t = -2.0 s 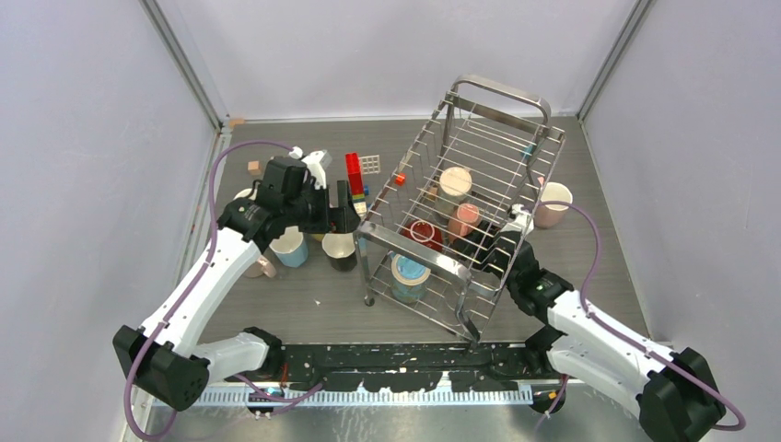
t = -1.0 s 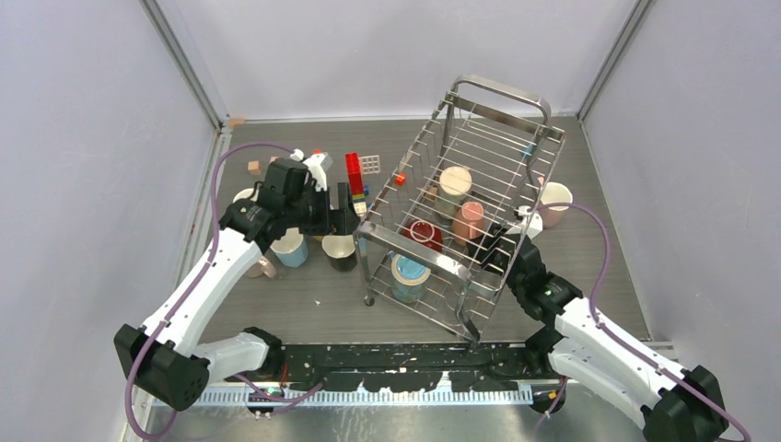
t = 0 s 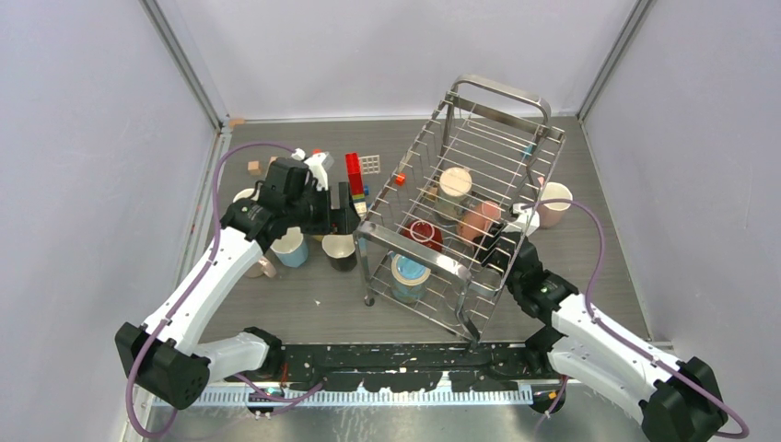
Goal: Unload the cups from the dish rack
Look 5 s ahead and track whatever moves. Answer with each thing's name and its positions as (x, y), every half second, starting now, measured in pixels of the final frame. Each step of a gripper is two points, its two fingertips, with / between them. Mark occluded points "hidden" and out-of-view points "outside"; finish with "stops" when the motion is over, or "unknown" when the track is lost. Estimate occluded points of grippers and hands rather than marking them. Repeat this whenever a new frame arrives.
salmon pink mug: (478, 221) (490, 228) (500, 240) (523, 241) (549, 240) (588, 225) (609, 192) (581, 149) (529, 117) (503, 111) (498, 104)
robot's left gripper: (334, 226)/(363, 226) (336, 225)/(364, 224) (332, 220)/(361, 217) (332, 198)/(361, 195) (337, 175)/(365, 171) (350, 146)/(378, 144) (398, 126)/(428, 142) (446, 124)/(474, 159) (459, 125)/(486, 160) (452, 107)/(481, 137) (456, 98)/(479, 120)
robot's right gripper: (477, 240)/(483, 241) (487, 246)/(492, 247) (495, 243)/(500, 246) (508, 241)/(512, 245) (541, 236)/(545, 240) (589, 219)/(591, 224) (620, 186)/(622, 191) (581, 130)/(582, 136) (532, 97)/(532, 104) (511, 94)/(510, 100) (507, 84)/(505, 91)

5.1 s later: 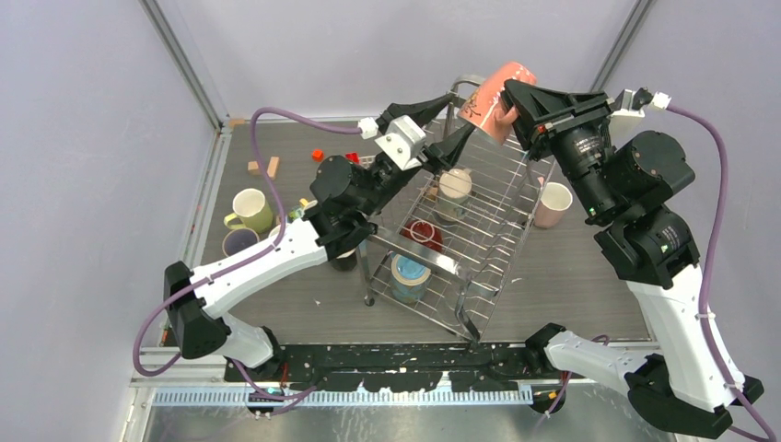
salmon pink mug: (497, 101) (502, 101) (495, 97) (493, 90) (491, 90) (493, 94) (484, 89) (479, 82) (441, 76) (403, 69) (336, 120)
robot's left gripper: (457, 97)/(479, 118) (461, 95)/(480, 114) (456, 94)/(475, 110) (453, 93)/(470, 106) (459, 87)/(470, 96) (466, 92)/(467, 94) (458, 90)/(460, 91) (454, 83)/(456, 84) (445, 74)/(447, 74) (380, 73)/(382, 73) (285, 123)/(287, 123)
robot's right gripper: (507, 83)/(505, 89) (507, 78)/(504, 84) (495, 69)/(492, 74) (494, 56)/(490, 60) (489, 57)/(485, 62) (489, 57)/(485, 61) (499, 51)/(480, 71) (513, 56)/(485, 84) (512, 81)/(492, 109) (518, 118)/(513, 142) (505, 156)/(520, 174)

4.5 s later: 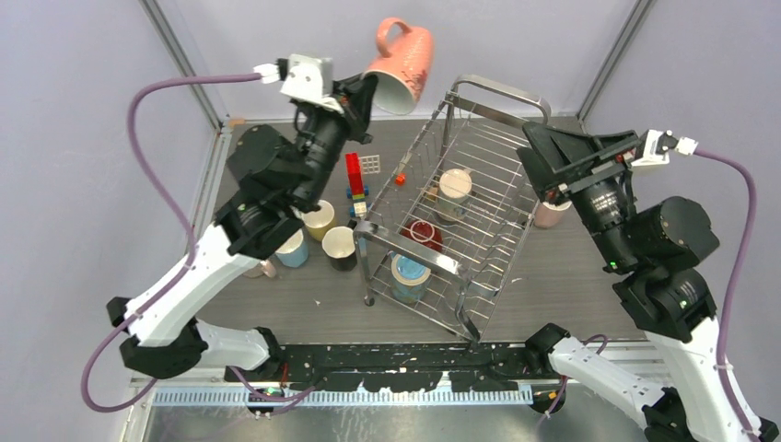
salmon pink mug: (400, 68) (331, 124) (288, 179) (290, 231) (300, 258) (305, 269) (311, 271) stops
robot's left gripper: (371, 74)/(373, 74) (280, 129)/(282, 129) (261, 189)/(263, 189) (272, 237)/(273, 237) (283, 262)/(284, 262) (288, 277)/(290, 276) (293, 278)/(294, 278) stops
robot's right gripper: (520, 122)/(516, 145) (504, 159)/(520, 176) (501, 181)/(523, 195) (504, 195)/(529, 207) (522, 216)/(549, 230) (525, 221)/(547, 238) (520, 220)/(536, 239) (520, 217)/(539, 230) (562, 231)/(582, 250) (520, 251)/(543, 272) (496, 250)/(518, 271)

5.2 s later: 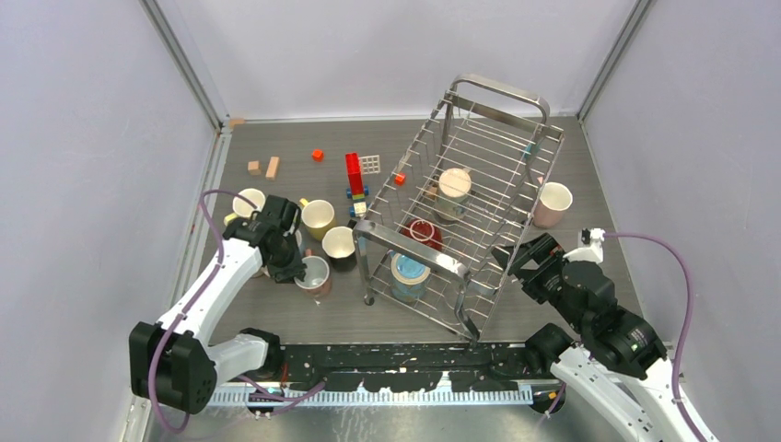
tall cream patterned mug: (453, 193) (453, 193) (453, 193) (453, 193) (453, 193) (453, 193) (453, 193) (452, 194) (450, 196) (447, 208) (448, 213)
robot's left gripper: (295, 281)/(302, 278) (293, 280)/(310, 274) (280, 258)/(312, 246) (312, 226)/(341, 215) (366, 195)/(392, 187) (403, 188)/(427, 180) (421, 180)/(440, 169) (434, 179)/(451, 168) (442, 180)/(460, 170) (450, 187)/(468, 178) (449, 190)/(465, 183)
robot's right gripper: (493, 250)/(514, 270) (483, 249)/(505, 268) (476, 249)/(497, 268) (470, 241)/(494, 261) (484, 211)/(500, 237) (480, 200)/(490, 223) (478, 190)/(485, 210) (476, 185)/(483, 204) (473, 184)/(479, 203) (472, 191)/(478, 211) (467, 188)/(474, 207)

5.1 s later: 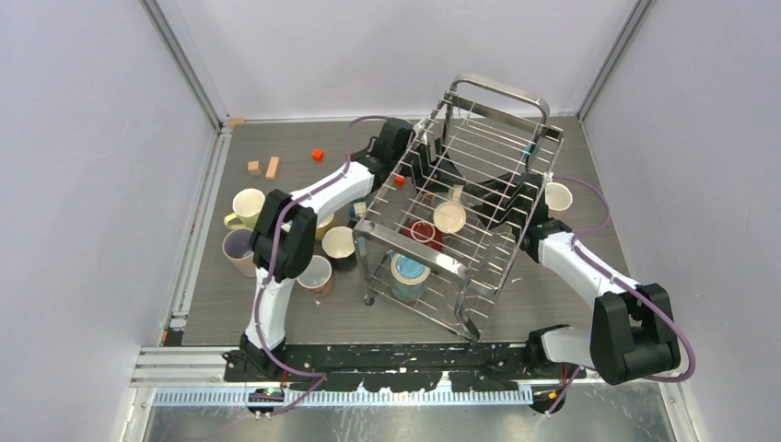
tall cream patterned mug: (448, 214) (448, 214) (448, 214) (448, 214) (448, 214) (447, 213) (452, 210) (453, 202) (447, 192) (437, 186) (426, 181)
robot's left gripper: (449, 190)/(465, 183) (448, 191)/(463, 186) (456, 191)/(467, 188) (462, 192)/(470, 188) (470, 190)/(474, 188) (475, 190)/(477, 188) (474, 185)/(475, 183) (469, 175)/(470, 173) (455, 161)/(456, 159) (449, 156)/(450, 154) (437, 149)/(438, 146)
robot's right gripper: (467, 188)/(474, 207) (468, 190)/(475, 208) (470, 191)/(477, 209) (470, 193)/(478, 211) (472, 196)/(480, 214) (477, 206)/(486, 224) (480, 213)/(489, 231) (481, 217)/(490, 235) (483, 215)/(492, 233) stops

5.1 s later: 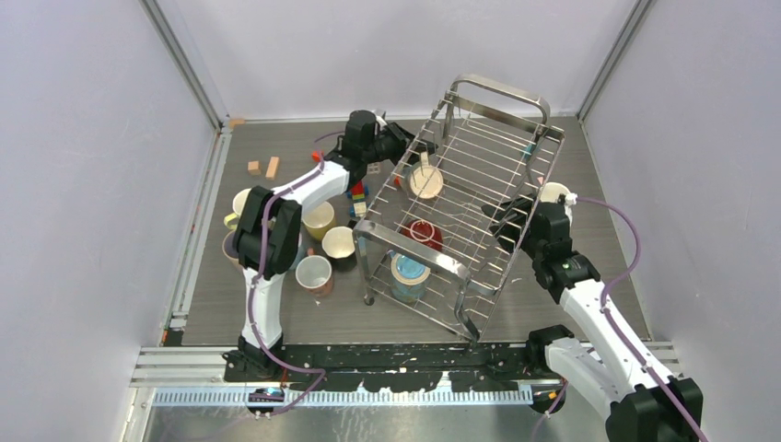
tall cream patterned mug: (423, 179) (415, 175) (406, 165) (383, 141) (344, 119) (336, 110) (339, 96) (368, 118) (388, 155) (400, 184) (408, 189)
robot's left gripper: (435, 148)/(435, 146) (426, 144)/(426, 141) (422, 132)/(422, 129) (399, 111)/(400, 108) (364, 81)/(365, 79) (355, 71)/(356, 69) (359, 54)/(360, 52) (400, 77)/(400, 76) (413, 127)/(412, 127) (426, 163)/(425, 162) (435, 171)/(433, 171)
robot's right gripper: (485, 208)/(493, 227) (488, 210)/(496, 228) (497, 216)/(504, 235) (513, 224)/(522, 243) (553, 227)/(565, 248) (559, 188)/(575, 204) (507, 122)/(523, 130) (472, 105)/(486, 101) (461, 127)/(463, 113) (454, 178)/(444, 154) (446, 204)/(432, 179)

